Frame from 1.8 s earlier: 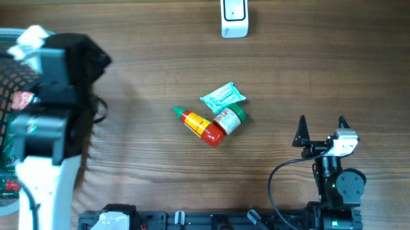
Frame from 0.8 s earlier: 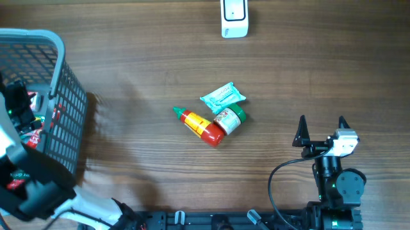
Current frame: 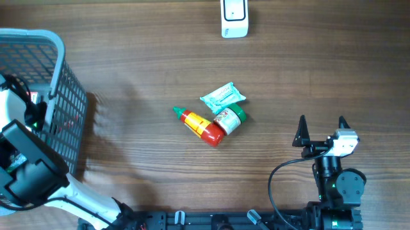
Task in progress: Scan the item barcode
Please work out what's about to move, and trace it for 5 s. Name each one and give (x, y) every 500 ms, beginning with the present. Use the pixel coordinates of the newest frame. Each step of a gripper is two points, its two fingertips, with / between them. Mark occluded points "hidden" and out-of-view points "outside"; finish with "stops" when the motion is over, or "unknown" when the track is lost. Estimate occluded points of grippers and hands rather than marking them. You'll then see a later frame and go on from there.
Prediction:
red stick sachet: (59, 127) (38, 114) (47, 102) (56, 90) (98, 80) (160, 83) (173, 85) (178, 89) (183, 92) stops
robot's left gripper: (55, 131)/(55, 131) (23, 113)/(23, 113) (6, 111)/(6, 111) (16, 98)/(16, 98) (98, 72)/(98, 72) (168, 82)/(168, 82) (170, 74)/(170, 74) (177, 94)/(192, 87) (53, 50)/(76, 13) (23, 145)/outside (58, 151)/(30, 140)

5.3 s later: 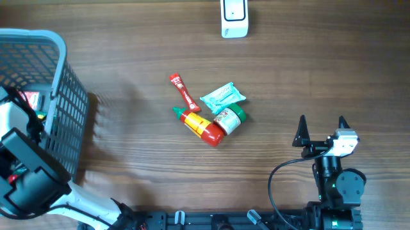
green 3M gloves pack: (24, 153) (10, 93) (99, 45) (210, 66) (247, 90) (256, 96) (265, 102) (269, 105) stops
robot's left gripper: (46, 150)/(44, 149) outside (99, 39)/(99, 38) (226, 71)/(227, 71) (247, 105)/(252, 104) (180, 72)/(199, 64) outside (4, 115)/(22, 88) (19, 111)/(39, 87) (33, 109)/(39, 101) (4, 73)/(14, 63)

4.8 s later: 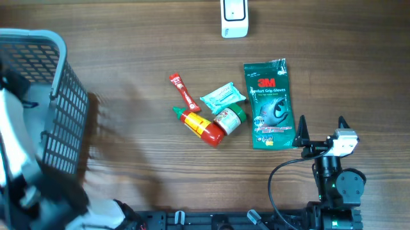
small red and white packet: hidden (114, 36) (267, 77) (268, 112) stops
jar with green lid: (230, 119) (230, 119) (230, 119) (222, 120) stops
robot's left gripper: (1, 97)/(9, 88) (119, 52)/(131, 49) (259, 84)/(271, 88) (244, 105)/(272, 112) (143, 73)/(181, 70) (81, 134)/(124, 121) (78, 138)/(120, 123) stops

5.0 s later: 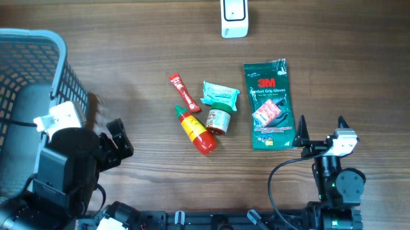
small red and white packet: (266, 113) (266, 113) (266, 113) (266, 113) (265, 112) (263, 111) (254, 107) (252, 122) (258, 75) (260, 22) (264, 6)
robot's right gripper: (302, 116)/(338, 116) (302, 116)/(338, 116) (304, 115)/(340, 115) (285, 121)/(310, 122) (274, 103)/(287, 116) (264, 112)/(267, 115) (255, 110)/(255, 110) (253, 137)/(253, 137) (259, 81)/(260, 81) (265, 11)/(267, 11) (248, 7)/(249, 7)

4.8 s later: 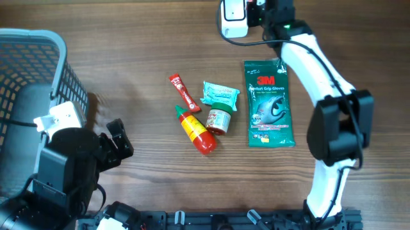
small red and white packet: (252, 3) (281, 10) (310, 17) (327, 21) hidden hidden hidden hidden hidden hidden hidden
jar with green lid: (220, 119) (220, 119) (220, 119) (220, 119) (220, 119) (220, 119) (220, 119) (220, 119) (220, 119) (230, 93) hidden
teal wipes packet: (220, 95) (220, 95) (220, 95) (220, 95) (220, 95) (220, 95) (220, 95) (220, 95) (220, 95) (218, 88) (218, 87)
robot's right gripper: (254, 1)/(255, 0) (244, 8)/(245, 7) outside (380, 65)/(381, 65) outside (313, 50)/(343, 63) (225, 100)/(254, 106) (208, 95)/(234, 108) (211, 111)/(234, 117) (223, 76)/(242, 79) (257, 50)/(276, 57)

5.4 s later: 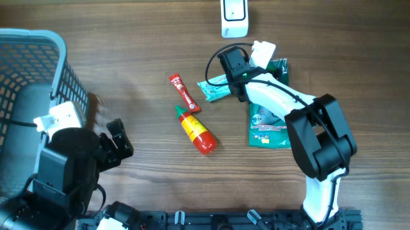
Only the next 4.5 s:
green 3M gloves pack: (269, 103) (265, 102) (265, 102) (264, 102) (266, 108) (267, 112) stops
jar with green lid: hidden hidden (249, 88) (249, 88) (264, 92) (275, 95) (272, 99) (272, 99) (271, 100) (271, 93)
robot's right gripper: (256, 64)/(280, 72) (235, 77)/(264, 84) (228, 74)/(258, 63) (233, 83)/(252, 72) (256, 77)/(275, 81) (279, 81)/(289, 99) (265, 50)/(295, 67) (250, 82)/(280, 75) (255, 98)/(282, 93) (261, 96)/(281, 96)

